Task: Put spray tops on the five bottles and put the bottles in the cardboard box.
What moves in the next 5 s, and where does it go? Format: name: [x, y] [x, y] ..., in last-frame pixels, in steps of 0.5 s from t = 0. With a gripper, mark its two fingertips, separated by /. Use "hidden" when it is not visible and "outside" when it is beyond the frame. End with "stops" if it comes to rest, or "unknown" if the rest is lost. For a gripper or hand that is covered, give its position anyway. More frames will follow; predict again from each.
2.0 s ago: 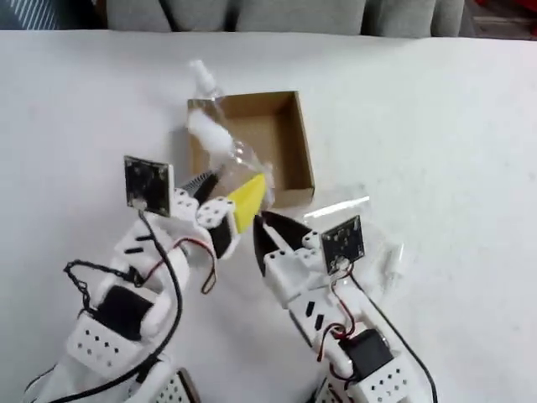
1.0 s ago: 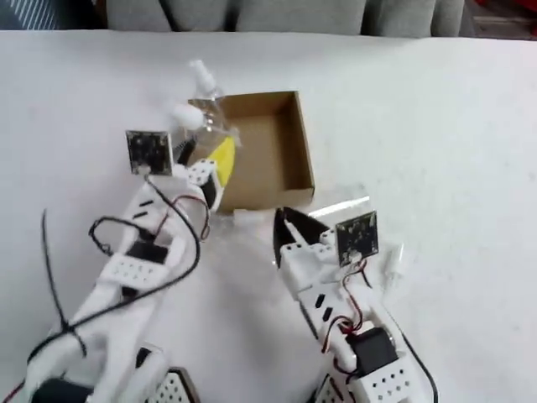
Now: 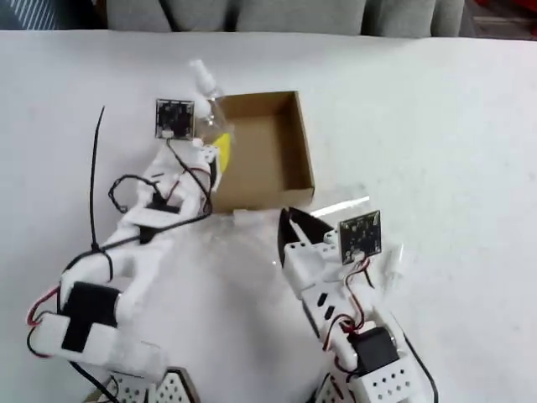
left gripper: [200, 133]/[229, 133] [196, 130]/[225, 130] [196, 130]/[225, 130] [196, 130]/[226, 130] [196, 130]/[226, 130] [190, 131]/[236, 130] [184, 137]/[240, 137] [183, 165]/[238, 168] [159, 173]/[192, 174] [150, 196]/[166, 199] [177, 209]/[179, 238]
right gripper: [282, 209]/[289, 207] [282, 209]/[289, 207] [282, 209]/[289, 208] [283, 210]/[289, 208] [283, 210]/[289, 208] [283, 210]/[289, 208] [286, 209]/[292, 208] [286, 211]/[293, 210] [298, 209]/[305, 208] [348, 211]/[356, 210] [401, 223]/[409, 226]

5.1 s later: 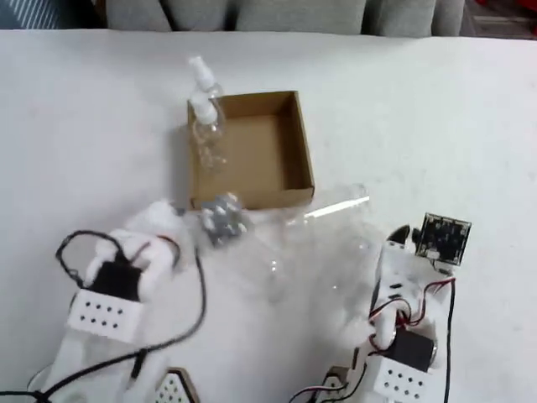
left gripper: [181, 211]/[181, 243] [219, 223]/[210, 260] [257, 236]/[239, 276] [271, 239]/[249, 282] [268, 239]/[249, 283] [266, 241]/[251, 286] [263, 242]/[257, 284] [257, 245]/[264, 290] [256, 244]/[269, 291] stops
right gripper: [408, 225]/[416, 228] [407, 226]/[415, 229] [407, 226]/[415, 230] [407, 227]/[415, 230] [407, 228]/[415, 230] [407, 228]/[415, 230] [407, 228]/[415, 230] [420, 232]/[428, 235] [408, 252]/[426, 247] [400, 258]/[424, 256] [395, 260]/[424, 262]

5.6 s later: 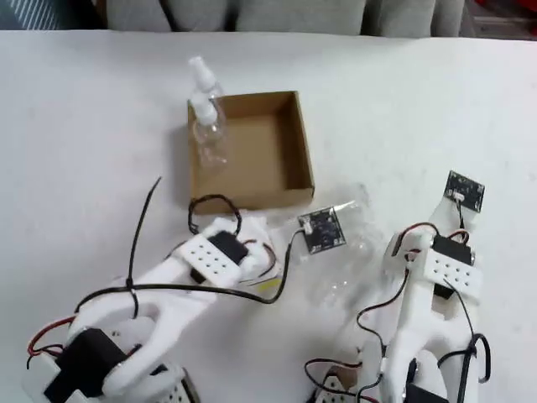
clear plastic bottle: [248, 262] [248, 262] [248, 262] [248, 260] [243, 251] [229, 231] [216, 212] [208, 203] [204, 201] [208, 208] [208, 208]
white spray top: [393, 265] [393, 265] [393, 265] [393, 265] [380, 233] [348, 154] [316, 74] [305, 35] [309, 23] [213, 29] [213, 50]
left gripper: [258, 241]/[270, 286] [258, 241]/[270, 286] [258, 241]/[270, 286] [256, 239]/[271, 284] [247, 230]/[267, 271] [227, 210]/[257, 242] [206, 190]/[247, 213] [193, 182]/[241, 197] [185, 181]/[237, 191] [196, 185]/[243, 203] [196, 185]/[243, 203]
right gripper: [388, 263]/[424, 270] [383, 262]/[413, 268] [382, 262]/[406, 267] [383, 262]/[403, 267] [369, 231]/[391, 235] [335, 154]/[361, 154] [301, 78]/[331, 73] [287, 44]/[322, 36] [287, 39]/[328, 29] [196, 44]/[232, 29] [198, 63]/[230, 48]

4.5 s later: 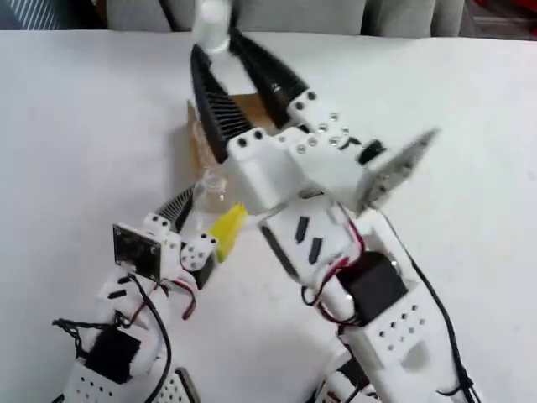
white spray top: [213, 29] [213, 50] [213, 71] [213, 92] [214, 115] [216, 138] [218, 152] [219, 160] [218, 164] stops
right gripper: [196, 44]/[232, 29] [198, 63]/[230, 48] [199, 82]/[229, 67] [200, 101]/[227, 86] [203, 124]/[228, 109] [206, 146]/[228, 133] [209, 160]/[230, 148] [209, 168]/[230, 156] [207, 172]/[229, 159] [206, 175]/[228, 163] [211, 183]/[248, 162]

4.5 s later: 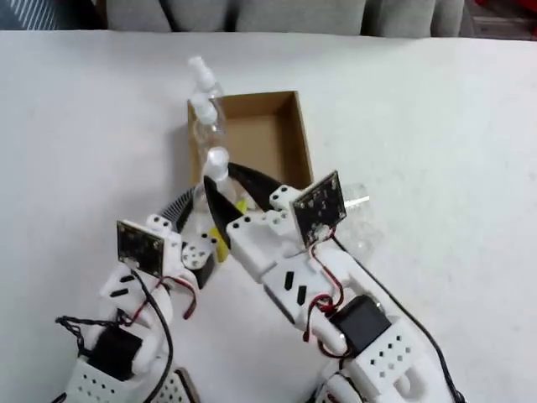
clear plastic bottle: [210, 208] [210, 208] [211, 209] [214, 210] [216, 212] [215, 209] [204, 186] [208, 165] [217, 152] [230, 146] [261, 154]
white spray top: [217, 168] [220, 167] [222, 168] [224, 170] [226, 173] [222, 172] [190, 145] [181, 108] [190, 88] [205, 83] [242, 93]
left gripper: [196, 186]/[245, 200] [197, 186]/[245, 199] [198, 187]/[246, 200] [200, 190]/[247, 203] [202, 193]/[249, 206] [197, 189]/[246, 201] [175, 162]/[229, 167] [180, 138]/[226, 135] [192, 126]/[234, 121] [207, 120]/[248, 115] [242, 126]/[283, 126]
right gripper: [206, 175]/[228, 163] [211, 183]/[248, 162] [228, 193]/[273, 167] [290, 208]/[319, 195] [349, 228]/[367, 225] [391, 259]/[410, 253] [391, 265]/[407, 258] [387, 265]/[403, 257] [338, 213]/[351, 208] [284, 189]/[292, 187] [260, 204]/[268, 201]

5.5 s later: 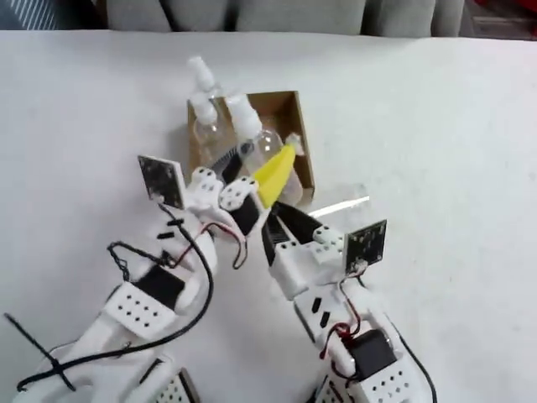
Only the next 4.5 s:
clear plastic bottle: [272, 165] [275, 172] [266, 176] [241, 162] [224, 158] [212, 156] [210, 157] [208, 158] [210, 160] [212, 164]
white spray top: [243, 117] [245, 135] [240, 138] [207, 124] [198, 120] [191, 119] [189, 120] [187, 121] [192, 127] [198, 133]
left gripper: [250, 141]/[294, 144] [248, 151]/[295, 154] [242, 156]/[288, 159] [212, 143]/[257, 138] [199, 137]/[243, 134] [190, 135]/[233, 131] [188, 137]/[231, 132] [186, 138]/[229, 133] [188, 143]/[230, 138] [190, 148]/[232, 144]
right gripper: [268, 205]/[275, 201] [281, 200]/[289, 197] [301, 189]/[309, 187] [303, 197]/[311, 195] [314, 197]/[321, 196] [320, 198]/[328, 198] [321, 200]/[329, 200] stops

